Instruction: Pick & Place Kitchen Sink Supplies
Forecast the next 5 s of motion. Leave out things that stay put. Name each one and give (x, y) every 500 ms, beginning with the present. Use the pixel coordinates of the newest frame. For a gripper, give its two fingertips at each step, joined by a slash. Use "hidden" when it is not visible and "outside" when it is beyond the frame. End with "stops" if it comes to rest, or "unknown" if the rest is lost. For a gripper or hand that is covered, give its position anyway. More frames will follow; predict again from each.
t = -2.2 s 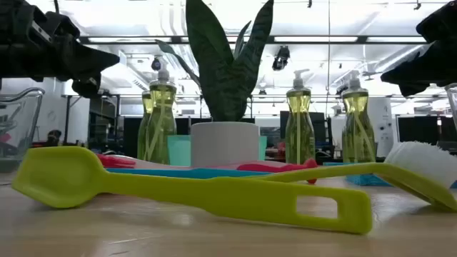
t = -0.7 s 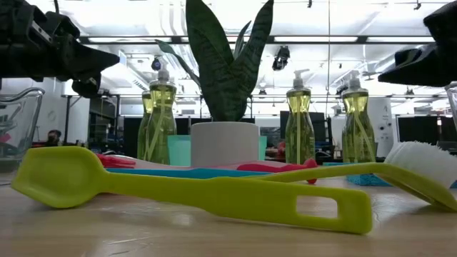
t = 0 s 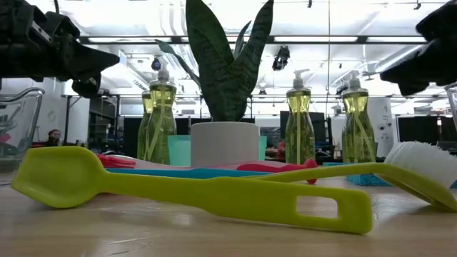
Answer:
robot's right gripper: (381, 78)/(381, 78) (367, 64)/(367, 64) (366, 69)/(368, 73) (370, 73)/(385, 79) (367, 76)/(385, 85) (360, 98)/(383, 102) (351, 101)/(375, 105) (345, 107)/(368, 110) (341, 110)/(362, 112) (343, 108)/(359, 110) (342, 101)/(355, 103)

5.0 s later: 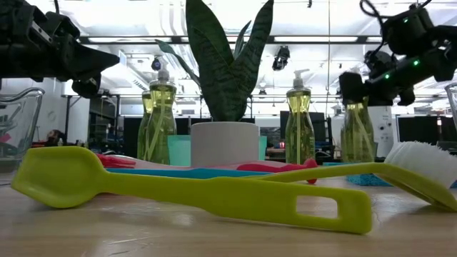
yellow soap pump bottle: (356, 124) (353, 98) (361, 68) (399, 28) hidden hidden hidden hidden hidden hidden hidden
robot's right gripper: (342, 101)/(355, 103) (339, 76)/(350, 78) (338, 39)/(343, 49) outside/(367, 3) outside outside outside outside outside outside outside

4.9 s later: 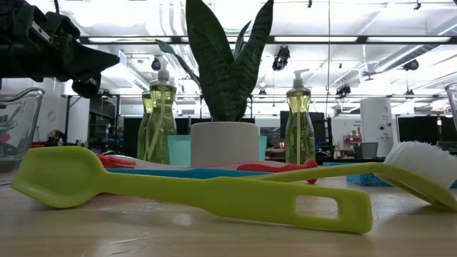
robot's right gripper: outside outside outside outside outside outside outside/(340, 7) (309, 52)/(324, 59) (302, 83)/(319, 87) (296, 99)/(314, 102) (290, 104)/(309, 108)

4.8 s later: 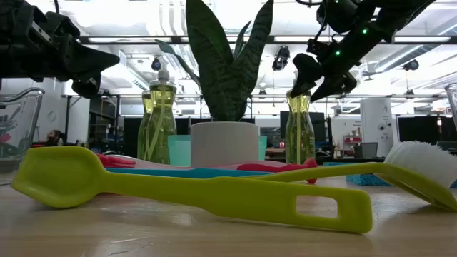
yellow soap pump bottle: (300, 123) (300, 123) (300, 119) (299, 107) (315, 76) (351, 48) (387, 20) (413, 16) (437, 17) (454, 7) hidden
robot's right gripper: (292, 99)/(310, 103) (287, 104)/(303, 107) (289, 103)/(301, 105) (291, 80)/(301, 86) (309, 35)/(312, 50) outside/(333, 19) outside outside outside outside outside

